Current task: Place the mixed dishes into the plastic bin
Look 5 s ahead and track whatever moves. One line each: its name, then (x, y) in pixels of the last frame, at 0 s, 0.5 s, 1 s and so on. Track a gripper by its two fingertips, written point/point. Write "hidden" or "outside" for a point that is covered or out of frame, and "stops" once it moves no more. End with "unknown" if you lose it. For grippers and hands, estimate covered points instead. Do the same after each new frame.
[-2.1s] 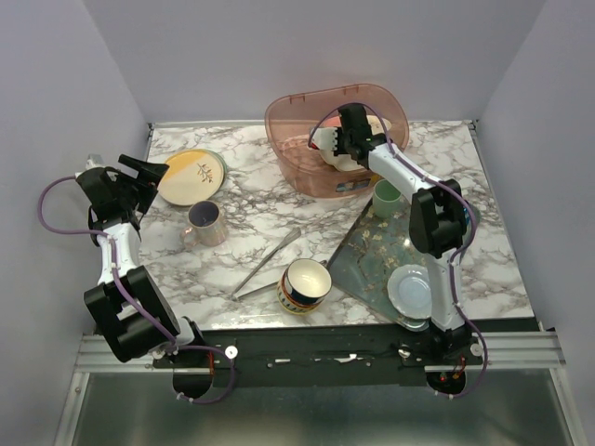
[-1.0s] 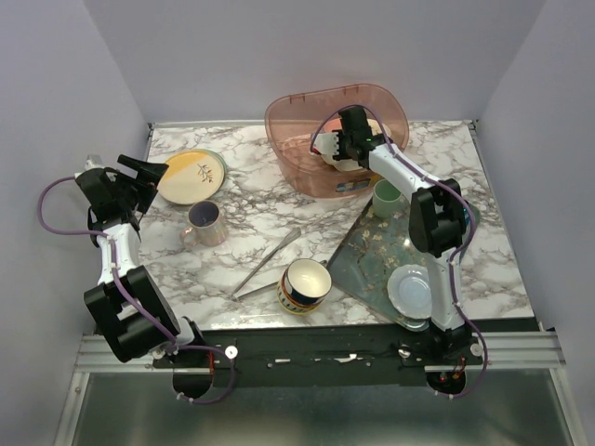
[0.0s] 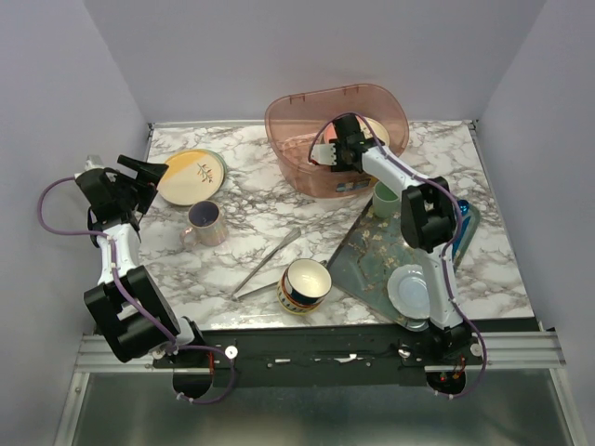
robot's left gripper: (155, 188)/(165, 165) (155, 188)/(164, 165) (155, 188)/(164, 165) (154, 188)/(163, 165) (154, 188)/(163, 165) (151, 191)/(157, 167) (151, 194)/(158, 171) (161, 185)/(180, 165) (165, 187)/(190, 173) (167, 190)/(195, 178) (167, 202)/(192, 188)
robot's right gripper: (357, 164)/(356, 146) (356, 165)/(355, 145) (354, 167)/(352, 140) (350, 168)/(349, 140) (337, 166)/(338, 138) (325, 146)/(342, 122) (318, 135)/(340, 115) (322, 172)/(335, 147) (321, 179)/(330, 153) stops

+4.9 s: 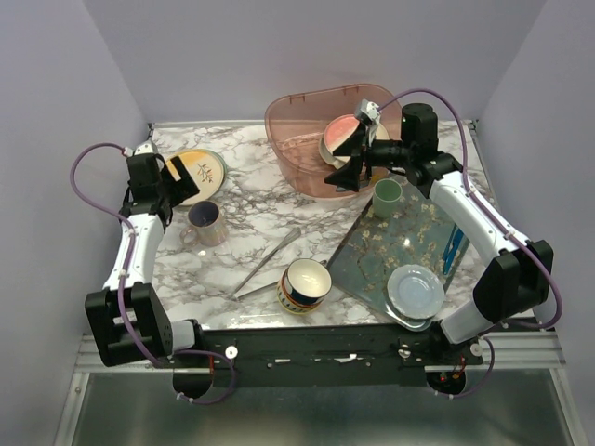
yellow and cream plate with twig motif: (191, 177) (191, 177) (191, 177) (191, 176) (191, 176) (189, 171) (183, 150) (181, 132) (198, 123) (242, 135) (278, 145)
robot's left gripper: (167, 198)/(194, 185) (163, 210)/(179, 191) (170, 199)/(178, 185) (172, 194)/(174, 188) (170, 190)/(171, 187) (168, 189)/(168, 188) (161, 167)/(161, 166) (154, 151)/(154, 150) (172, 146)/(172, 144) (215, 154)/(214, 153) (249, 159)/(248, 158)
robot's right gripper: (325, 179)/(332, 154) (324, 181)/(330, 156) (323, 183)/(328, 159) (322, 183)/(327, 160) (322, 183)/(327, 160) (323, 184)/(327, 160) (323, 184)/(327, 161) (323, 185)/(326, 161) (323, 182)/(327, 160) (323, 176)/(327, 159) (324, 159)/(330, 154)

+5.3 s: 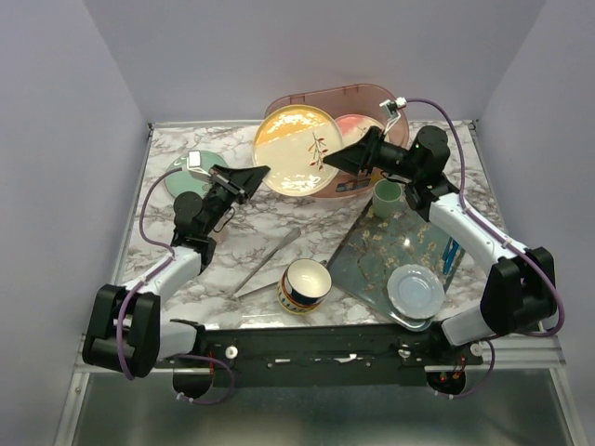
yellow and cream plate with twig motif: (297, 151) (308, 148) (322, 135) (336, 121) (349, 115) (352, 115) (352, 123) (353, 125) stops
robot's left gripper: (267, 166)/(267, 165) (278, 165)/(278, 164) (258, 159)/(274, 154) (183, 192)/(217, 189) (171, 198)/(207, 195) (165, 198)/(202, 194) stops
robot's right gripper: (324, 157)/(330, 155) (332, 153)/(332, 154) (349, 150)/(349, 152) (361, 121)/(362, 123) (367, 115)/(370, 116) (369, 116)/(372, 117) (367, 123)/(370, 125) (368, 125)/(370, 127) (369, 126)/(372, 128) (369, 123)/(374, 126) (368, 123)/(377, 127)

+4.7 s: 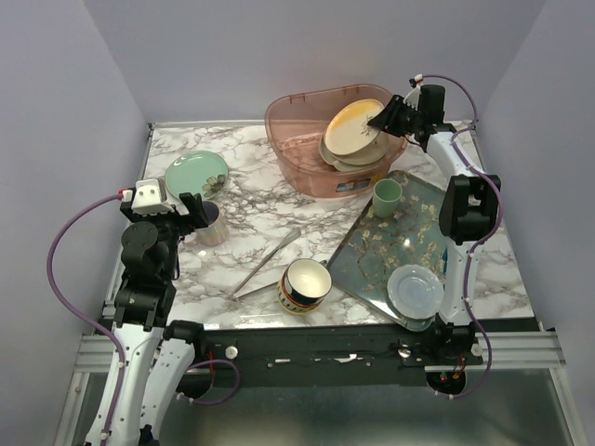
robot's right gripper: (368, 123)/(376, 126) (367, 123)/(378, 127) (364, 123)/(380, 127) (361, 124)/(381, 131) (360, 121)/(384, 131) (360, 121)/(385, 130) (361, 124)/(386, 133) (362, 129)/(388, 136) (362, 133)/(389, 138) (363, 133)/(389, 139) (366, 127)/(393, 133)

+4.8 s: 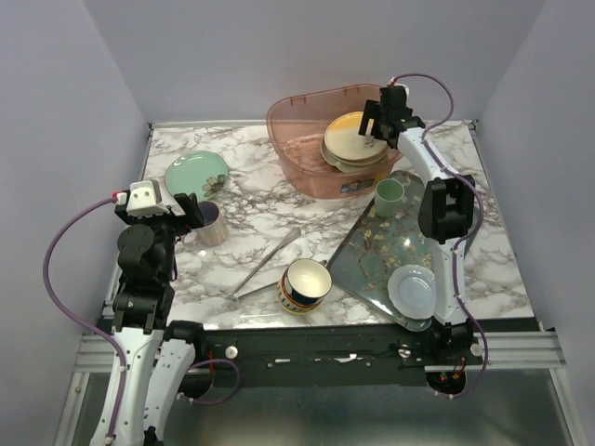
robot's left gripper: (157, 199)/(193, 193) (156, 200)/(193, 193) (156, 200)/(193, 193) (158, 200)/(194, 193) (168, 199)/(202, 193) (171, 199)/(205, 192) (191, 193)/(219, 183) (185, 191)/(208, 174) (182, 194)/(200, 173) (167, 198)/(180, 177) (170, 208)/(181, 188)
robot's right gripper: (365, 130)/(392, 136) (373, 119)/(401, 126) (368, 124)/(397, 126) (349, 154)/(365, 139) (361, 195)/(374, 169) (370, 198)/(384, 171) stops

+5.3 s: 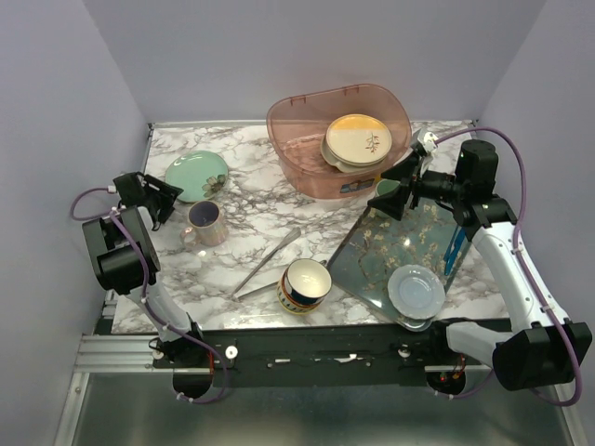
green plate with flower motif: (196, 177) (196, 177) (197, 175) (198, 169) (191, 144) (214, 141) (269, 151) (292, 172) (298, 175) (306, 179) (308, 176)
robot's left gripper: (172, 206)/(180, 189) (175, 199)/(179, 189) (178, 194)/(179, 193) (177, 183)/(177, 183) (168, 163)/(168, 163) (189, 157)/(189, 157) (237, 161)/(237, 161) (259, 178)/(259, 178) (265, 180)/(265, 180) (273, 184)/(273, 184) (273, 180)/(275, 179)
robot's right gripper: (369, 201)/(381, 175) (368, 201)/(380, 175) (368, 201)/(380, 176) (368, 202)/(380, 176) (368, 208)/(377, 181) (369, 218)/(375, 186) (375, 207)/(387, 171) (369, 202)/(377, 179) (364, 196)/(374, 190) (337, 187)/(344, 186) (336, 180)/(336, 180)

